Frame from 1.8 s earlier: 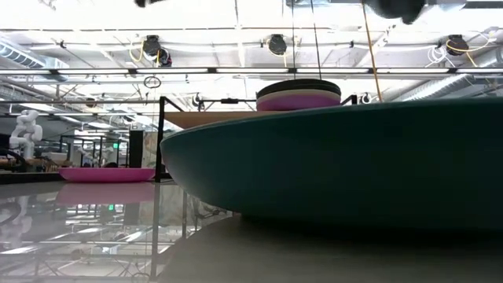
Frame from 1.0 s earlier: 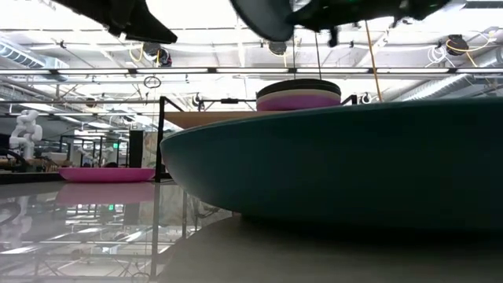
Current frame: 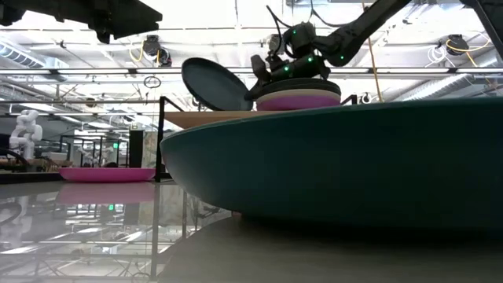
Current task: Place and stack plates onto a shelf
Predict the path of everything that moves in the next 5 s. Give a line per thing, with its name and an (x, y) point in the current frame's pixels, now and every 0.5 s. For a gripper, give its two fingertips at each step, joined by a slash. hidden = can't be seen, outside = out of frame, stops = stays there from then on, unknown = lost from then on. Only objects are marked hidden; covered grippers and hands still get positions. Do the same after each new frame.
dark blue-grey plate: (218, 86) (219, 88) (216, 103) stops
magenta plate: (107, 175) (107, 175) (107, 175) (107, 175) (107, 175) (107, 175) (107, 175) (107, 175) (107, 175) (122, 138) (141, 92)
robot's left gripper: (160, 26)/(163, 17) (160, 23)/(163, 15) (161, 21)/(163, 12) (161, 23)/(164, 12) (159, 51)/(164, 42) (149, 75)/(156, 71) (114, 138)/(119, 140) (110, 159)/(115, 164) (101, 175)/(107, 184) (103, 185)/(103, 185) (126, 120)/(126, 120)
robot's right gripper: (245, 97)/(245, 97) (246, 101)/(246, 101) (246, 101)/(248, 103) (247, 69)/(249, 72) (300, 10)/(299, 15) (363, 5)/(358, 12) (369, 20)/(363, 27) (369, 20)/(363, 27) (369, 21)/(363, 28) (369, 22)/(363, 29) (372, 18)/(366, 26)

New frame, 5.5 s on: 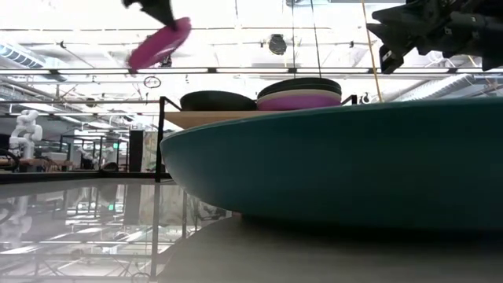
magenta plate: (160, 46) (200, 73) (223, 90) (219, 94) stops
teal plate: (377, 165) (377, 165) (377, 165) (377, 165) (377, 165) (377, 165) (377, 165) (377, 165) (377, 165) (388, 166) (403, 141)
robot's left gripper: (175, 33)/(175, 33) (232, 70)/(232, 70) (225, 87)/(226, 87) (214, 89)/(216, 90) (210, 19)/(215, 13) outside (194, 10)/outside (192, 17)/outside (191, 16)/outside stops
robot's right gripper: (371, 16)/(365, 24) (369, 17)/(364, 24) (369, 17)/(364, 25) (370, 17)/(364, 25) (374, 20)/(367, 28) (377, 18)/(370, 27) (368, 40)/(362, 48) (346, 74)/(337, 83) (317, 138)/(314, 141) (331, 160)/(327, 163) (339, 161)/(338, 161)

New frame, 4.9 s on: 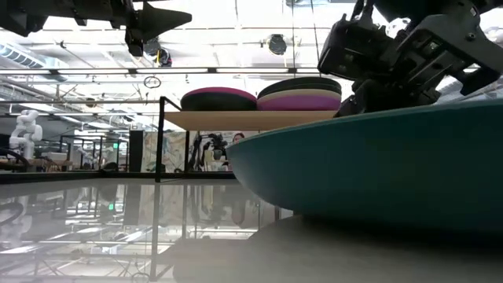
teal plate: (432, 167) (286, 33) (252, 52) (225, 71) (220, 91) (219, 96) stops
robot's left gripper: (192, 15)/outside (178, 14)/outside (144, 16)/outside (140, 2)/outside (142, 9)/outside (144, 22)/outside (163, 56)/(158, 36) (136, 96)/(123, 76) (7, 144)/outside outside outside
robot's right gripper: (340, 165)/(340, 166) (291, 62)/(291, 62) (279, 34)/(279, 34) (251, 81)/(251, 81) (248, 93)/(250, 94) (247, 45)/(249, 51) (327, 10)/(324, 17) (363, 23)/(357, 32) stops

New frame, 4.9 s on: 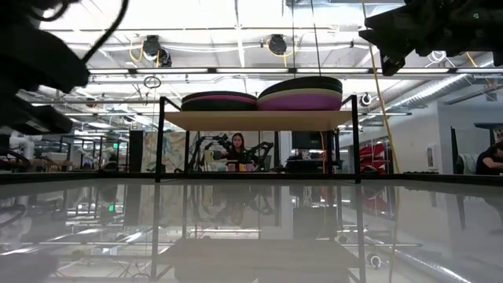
pale pink plate: hidden (85, 25) (148, 52) (212, 78) (223, 87) (221, 92) (219, 97) stops
robot's left gripper: outside (145, 69)/(144, 69) (199, 37)/(199, 37) (202, 86)/(202, 86) (191, 96)/(196, 93) (196, 74)/(201, 68) (171, 24)/(173, 15) (157, 64)/(154, 53) (153, 80)/(149, 70) stops
robot's right gripper: (366, 22)/(359, 31) (365, 26)/(359, 35) (362, 28)/(357, 37) (363, 30)/(357, 39) (363, 35)/(358, 43) (365, 40)/(360, 47) (394, 38)/(387, 45) (402, 56)/(394, 62) (399, 71)/(392, 76) stops

